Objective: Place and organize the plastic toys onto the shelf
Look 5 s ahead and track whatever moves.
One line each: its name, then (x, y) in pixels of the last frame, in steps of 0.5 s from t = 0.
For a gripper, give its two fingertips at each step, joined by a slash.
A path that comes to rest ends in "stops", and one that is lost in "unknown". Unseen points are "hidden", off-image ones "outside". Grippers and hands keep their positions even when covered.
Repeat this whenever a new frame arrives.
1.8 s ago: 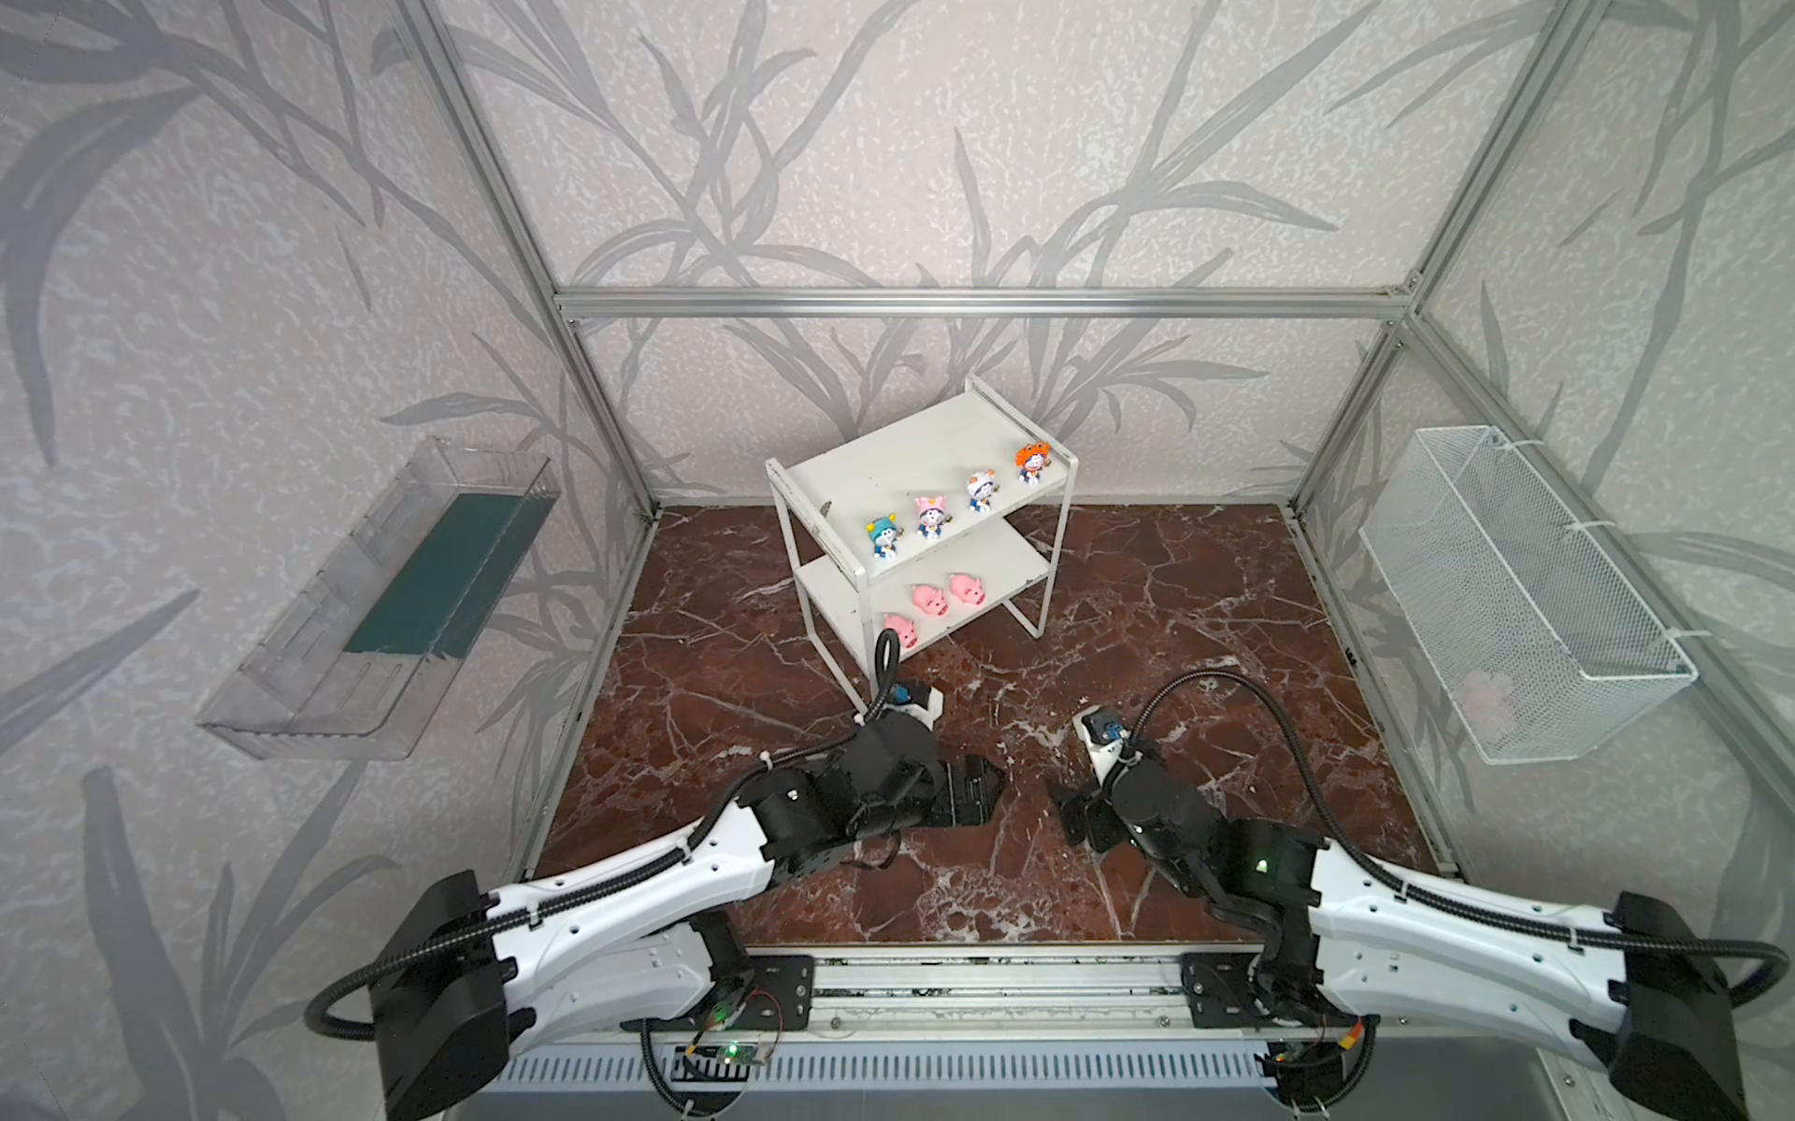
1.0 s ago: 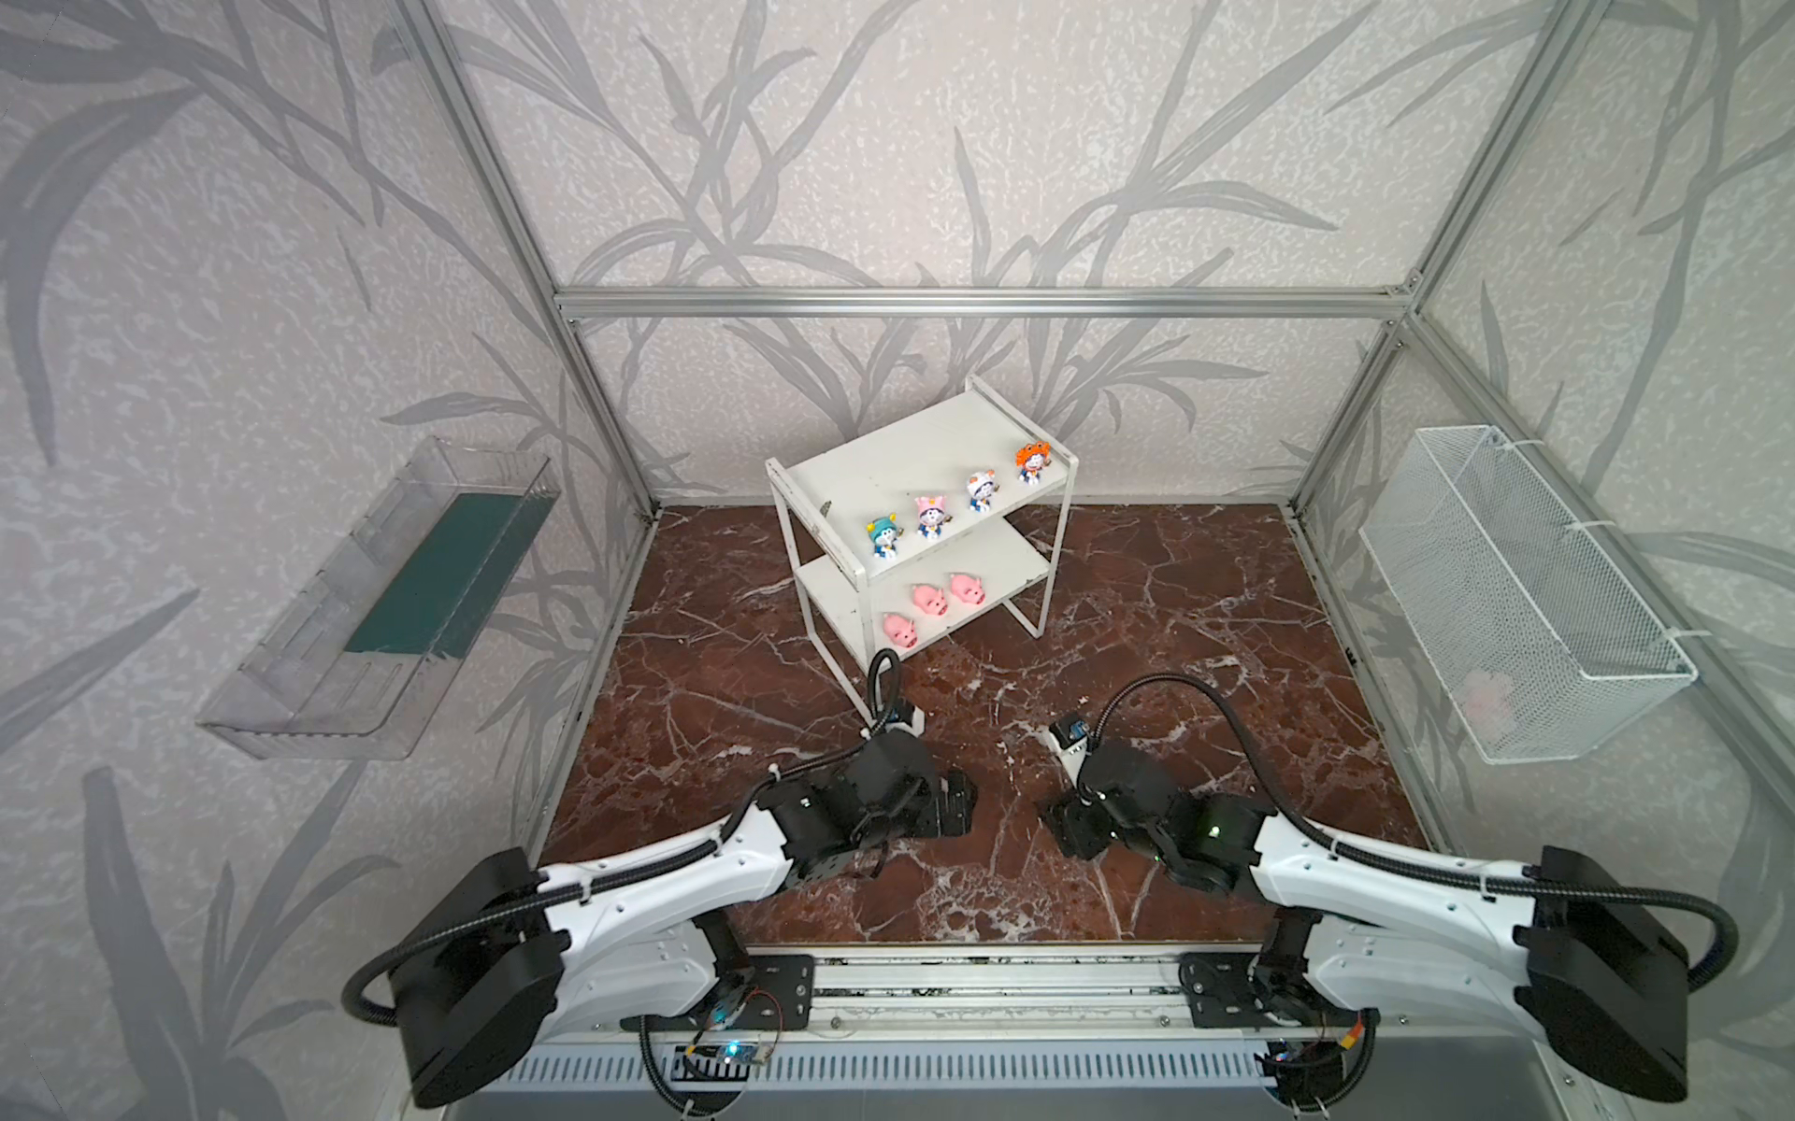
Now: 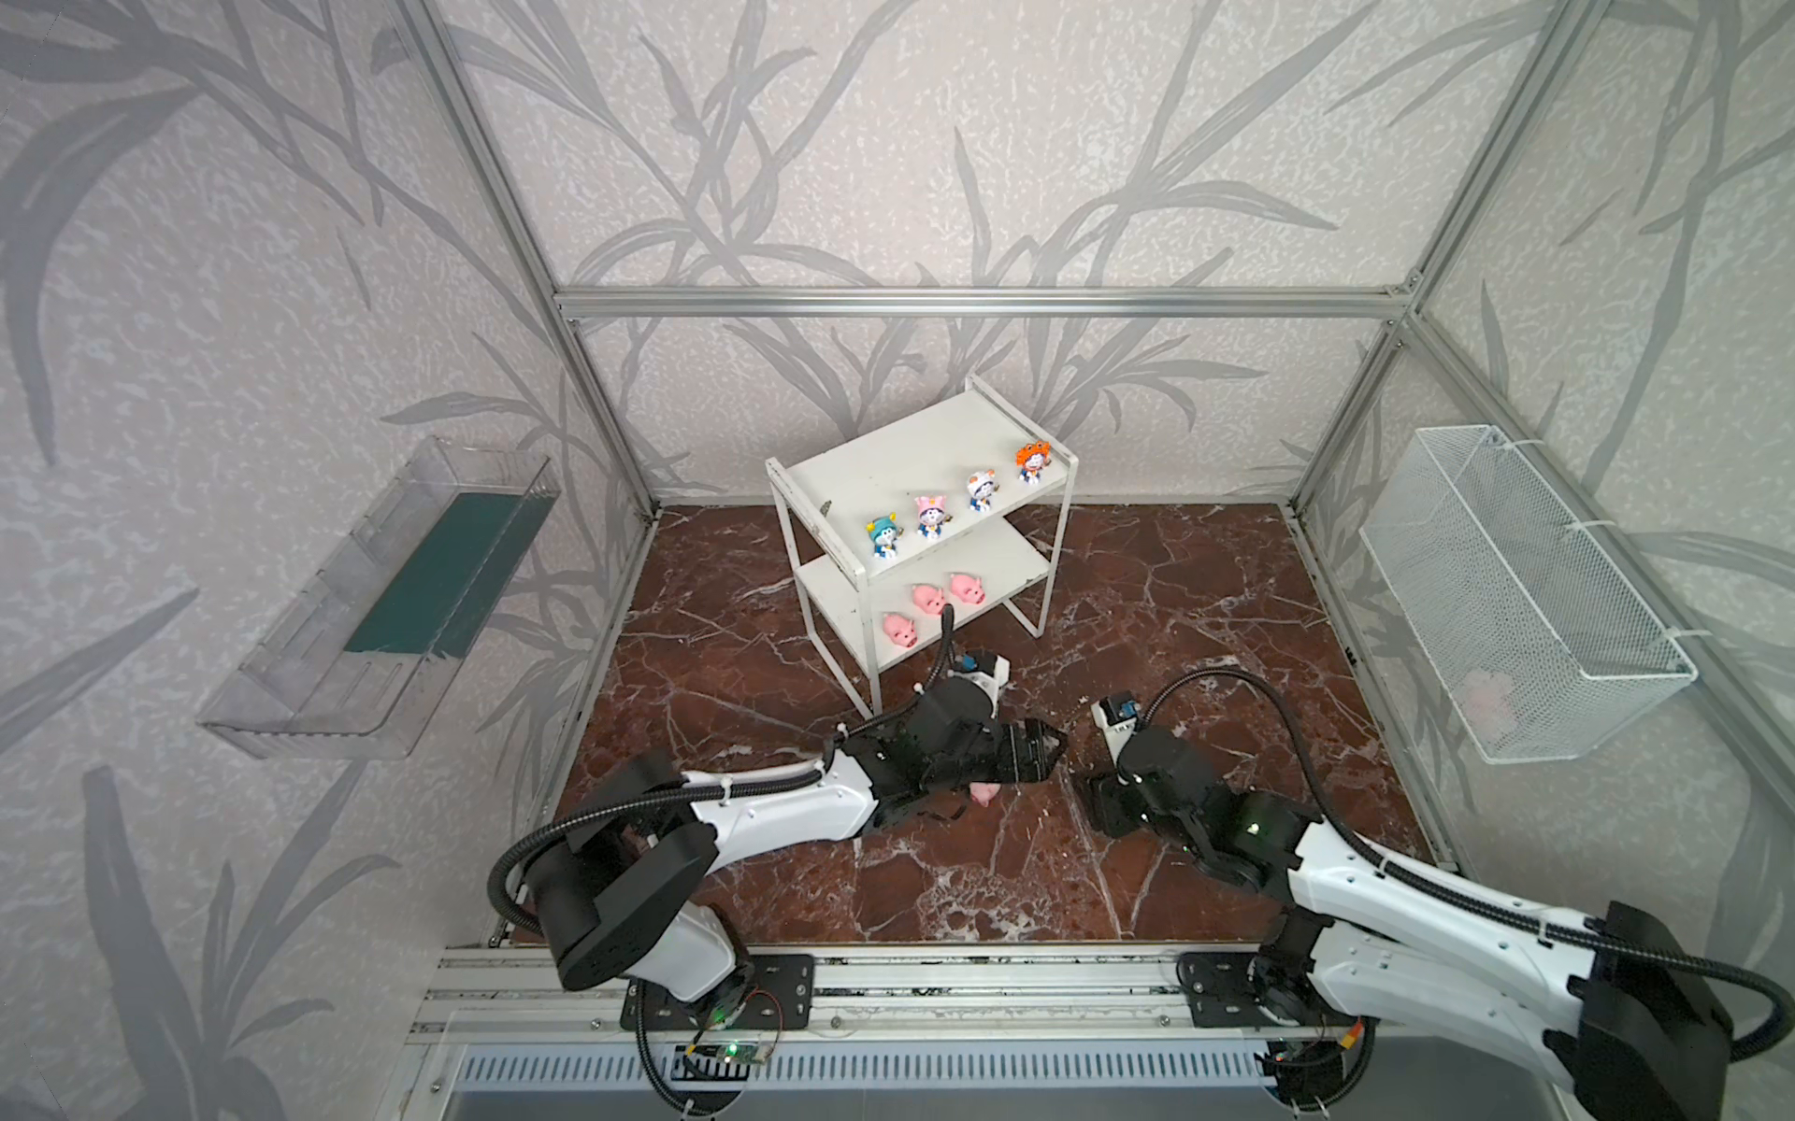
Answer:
pink toy pig: (984, 790) hidden hidden hidden (987, 796) hidden (1007, 841) stops
robot's left gripper: (1012, 740)/(1065, 740) (978, 759)/(1032, 761) (979, 776)/(1017, 778) (968, 788)/(1006, 790) (979, 790)/(989, 790) (972, 810)/(979, 814) (1010, 841)/(1040, 867) (984, 835)/(1049, 894) (908, 801)/(979, 839) (874, 795)/(945, 828) (856, 787)/(929, 819)
robot's right gripper: (1073, 779)/(1114, 763) (1073, 786)/(1111, 771) (1084, 785)/(1122, 770) (1086, 786)/(1123, 771) (1088, 784)/(1124, 770) (1099, 782)/(1135, 769) (1122, 780)/(1162, 770) (1121, 792)/(1161, 780) (1048, 838)/(1068, 825) (997, 840)/(1007, 832) (1008, 859)/(1017, 852)

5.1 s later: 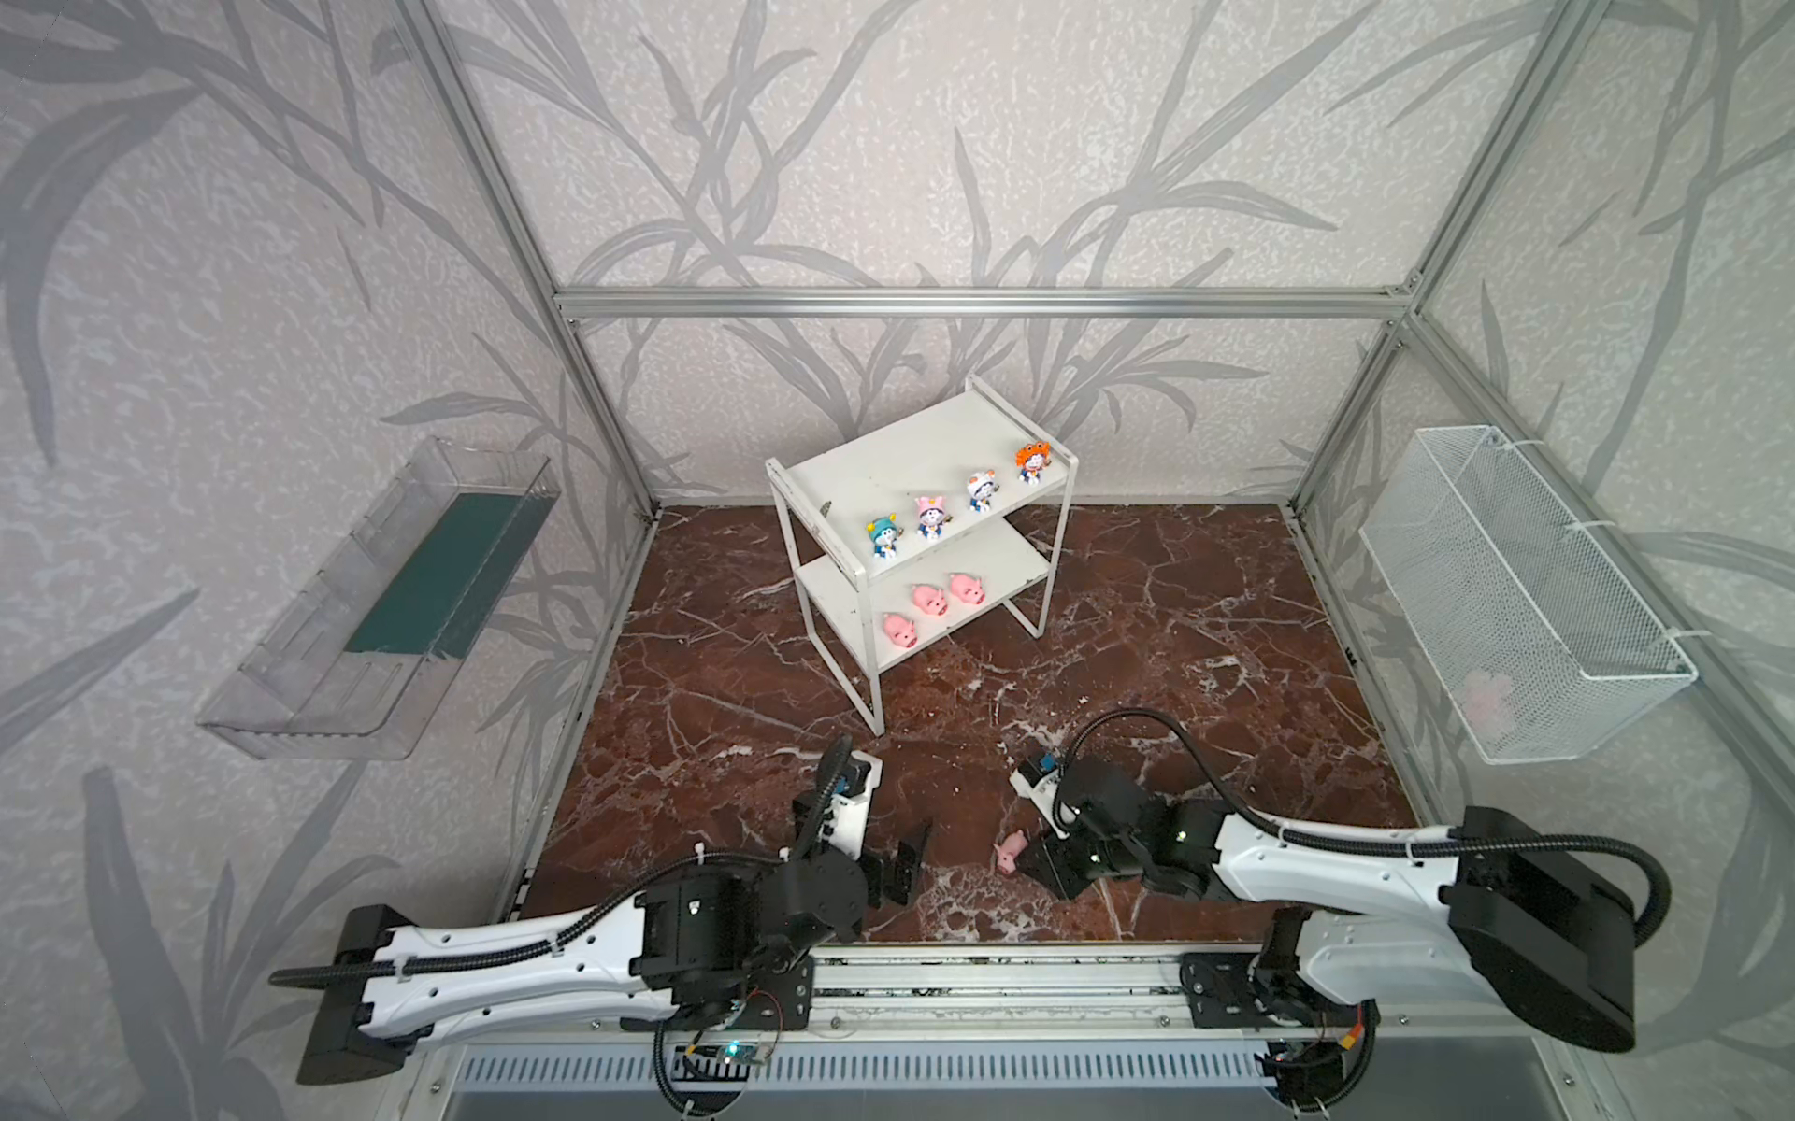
pink toy pig: (1010, 849) (1012, 849) (1013, 849) hidden (999, 849) (999, 849) hidden hidden (1043, 777) stops
robot's right gripper: (1016, 866)/(1026, 859) (1019, 895)/(1050, 868) (990, 888)/(1032, 854) (964, 882)/(1004, 841) (990, 890)/(1028, 850) (996, 883)/(1024, 854) (998, 871)/(1016, 853) (1010, 842)/(1026, 827) (1039, 799)/(1058, 784) stops

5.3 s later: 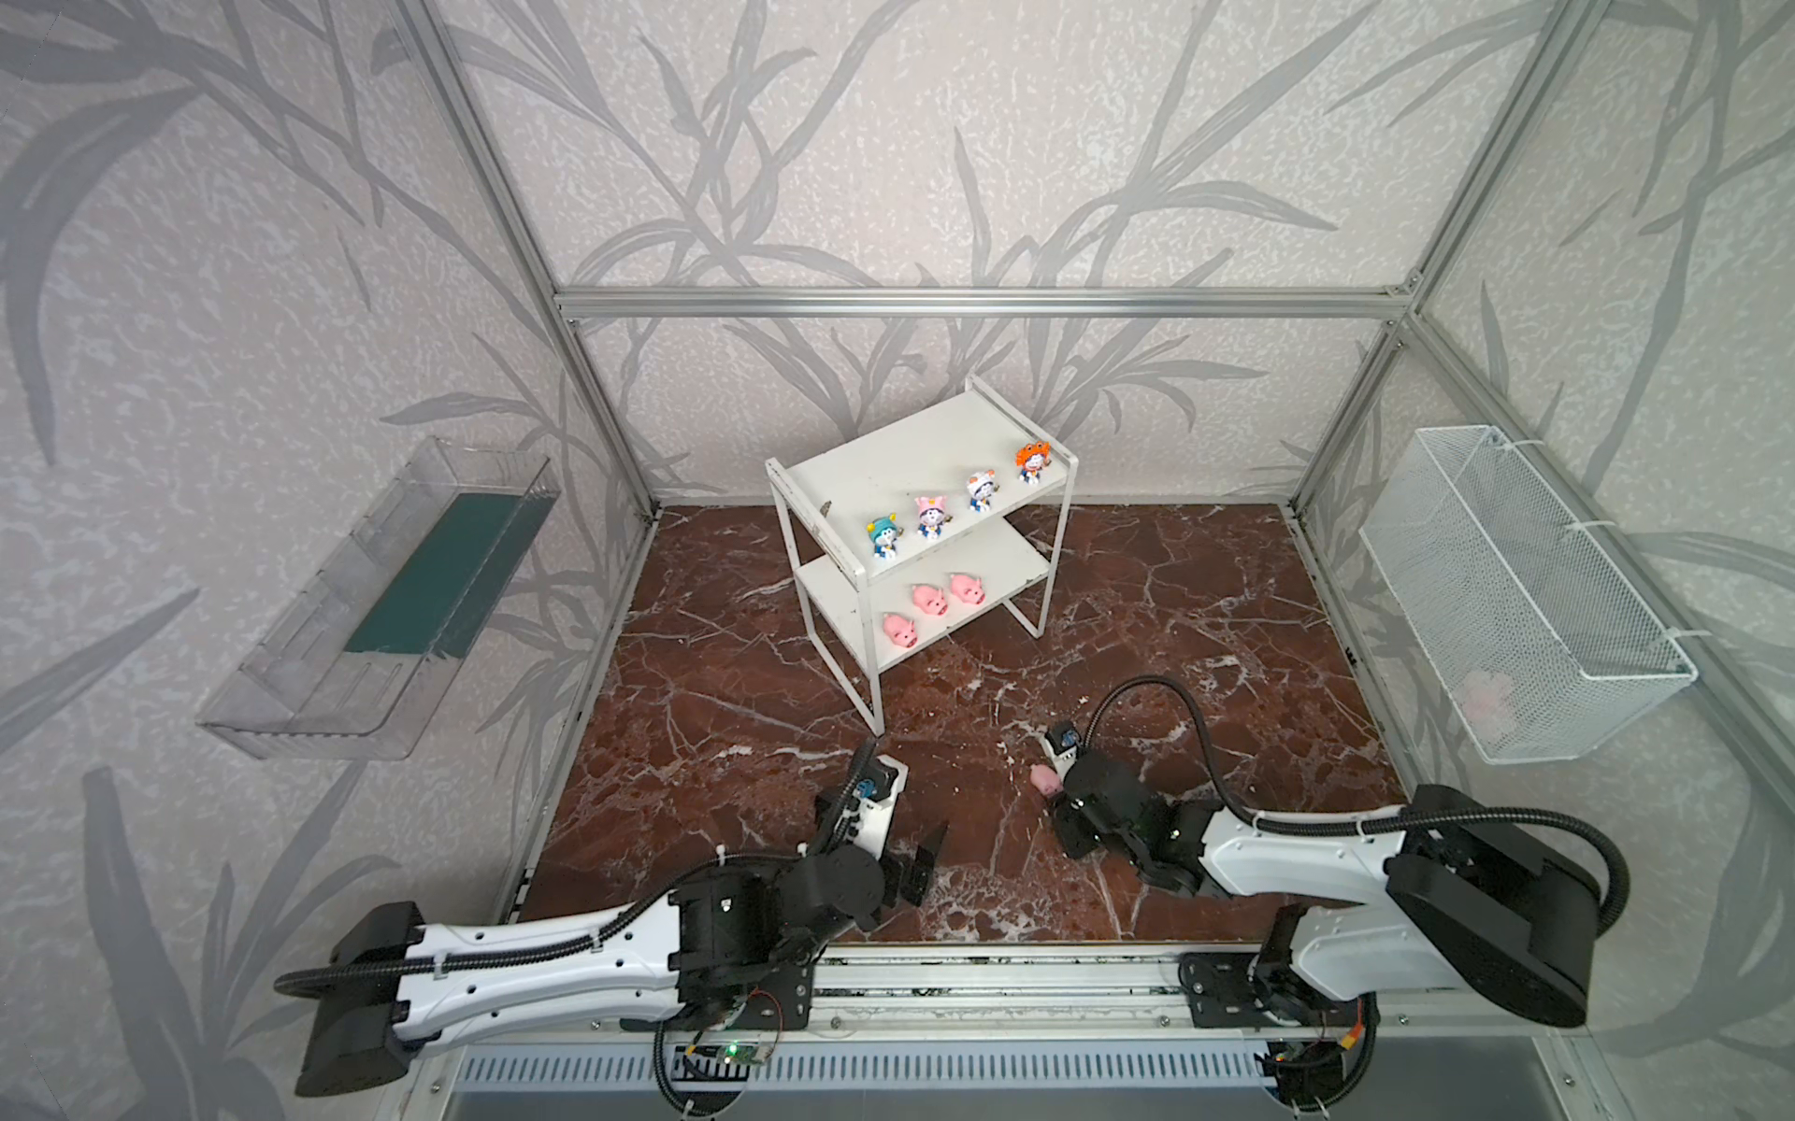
pink toy pig: (1043, 779) (1038, 779) (1035, 777) (1037, 778) (1033, 757) (1017, 654) (1006, 587) (998, 574) stops
robot's left gripper: (874, 784)/(944, 823) (868, 786)/(937, 825) (873, 780)/(943, 821) (873, 778)/(943, 820) (867, 772)/(939, 817) (861, 758)/(933, 808) stops
robot's right gripper: (1045, 801)/(1067, 789) (1042, 800)/(1054, 792) (1041, 798)/(1057, 787) (1034, 797)/(1053, 783) (1033, 784)/(1045, 775) (1015, 661)/(1027, 653) (1001, 604)/(1013, 597) (996, 586)/(1008, 579) (989, 583)/(1007, 574) (998, 586)/(1023, 573) (1027, 578)/(1045, 571)

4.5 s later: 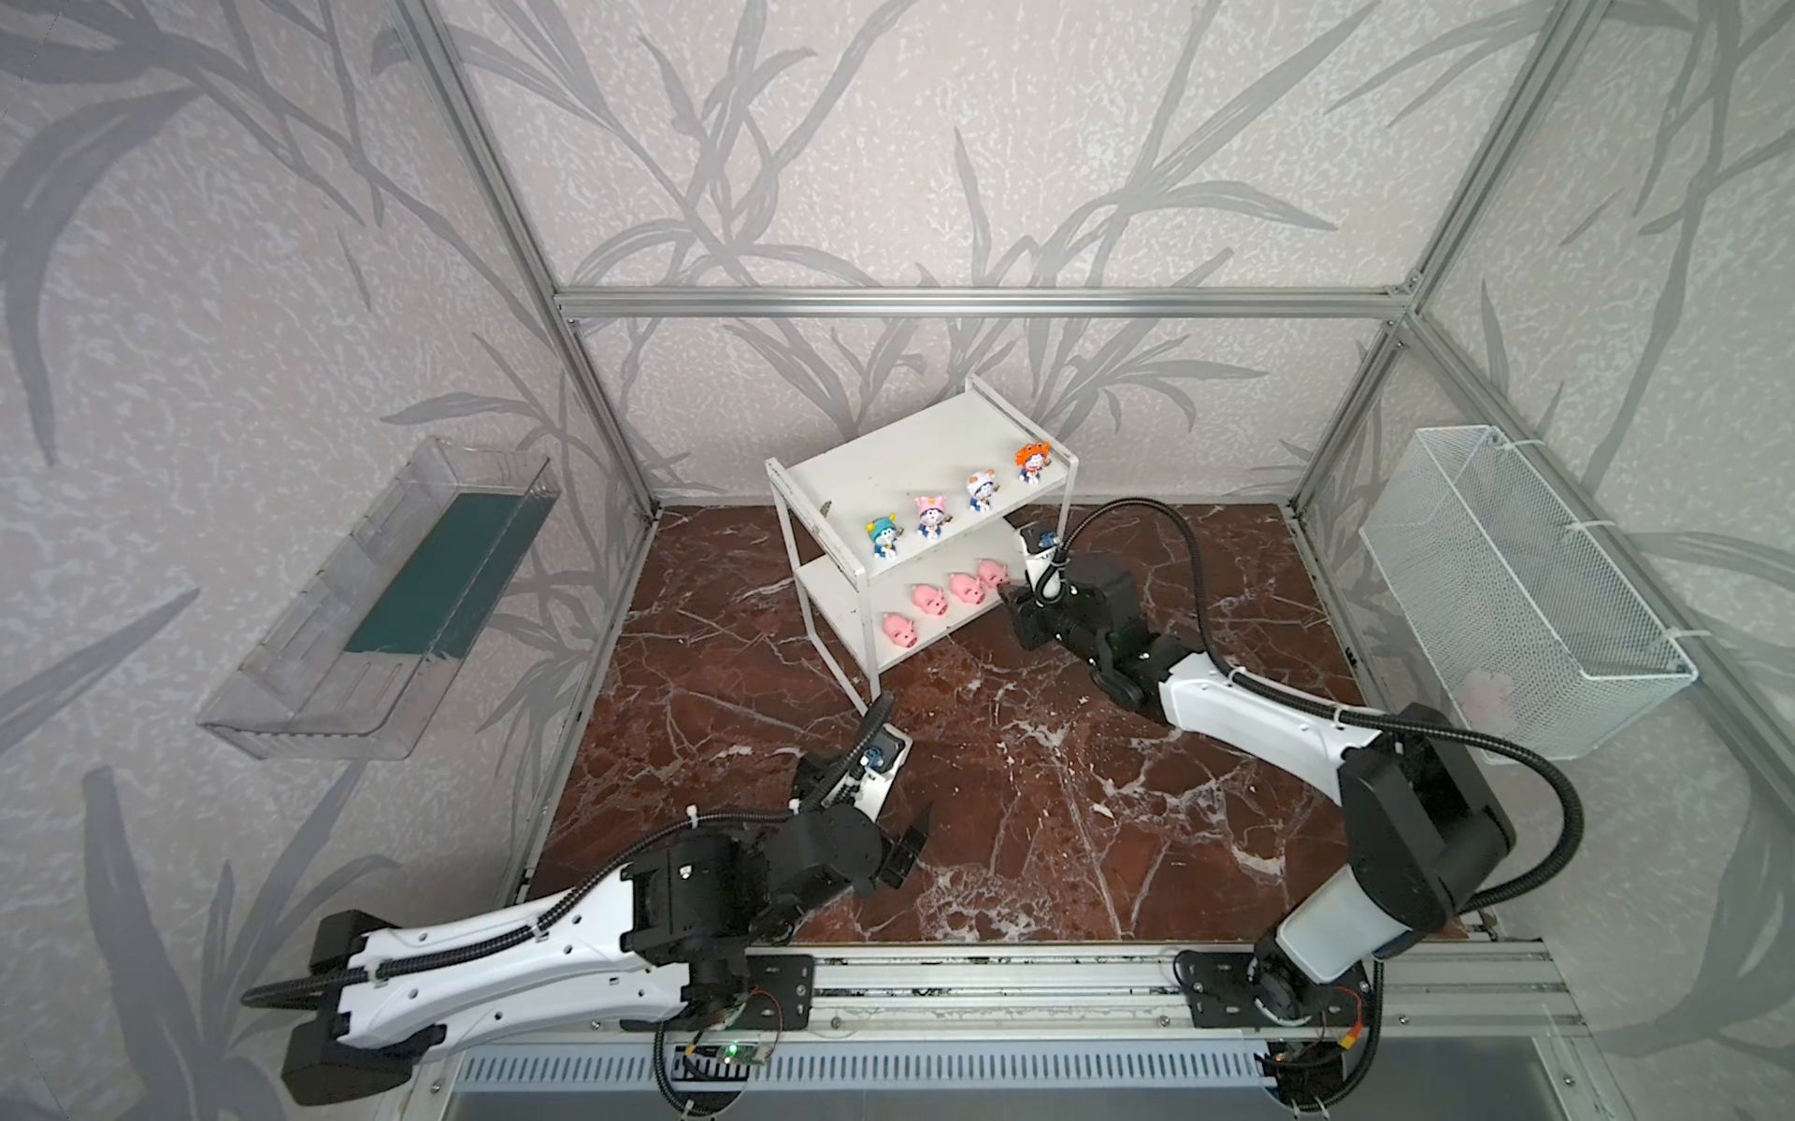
robot's left gripper: (855, 753)/(928, 804) (854, 752)/(927, 803) (852, 751)/(925, 801) (852, 751)/(925, 801) (845, 747)/(920, 794) (769, 727)/(854, 743) (704, 720)/(785, 699) (657, 701)/(729, 668) (663, 686)/(733, 659) (658, 671)/(726, 643) (646, 689)/(715, 654)
robot's right gripper: (1000, 586)/(1026, 573) (1027, 580)/(1043, 573) (1010, 586)/(1024, 580) (1004, 588)/(1018, 581) (1006, 589)/(1020, 582) (1050, 645)/(1093, 626) (1141, 660)/(1206, 653) (1141, 670)/(1207, 658) (1160, 657)/(1230, 651) stops

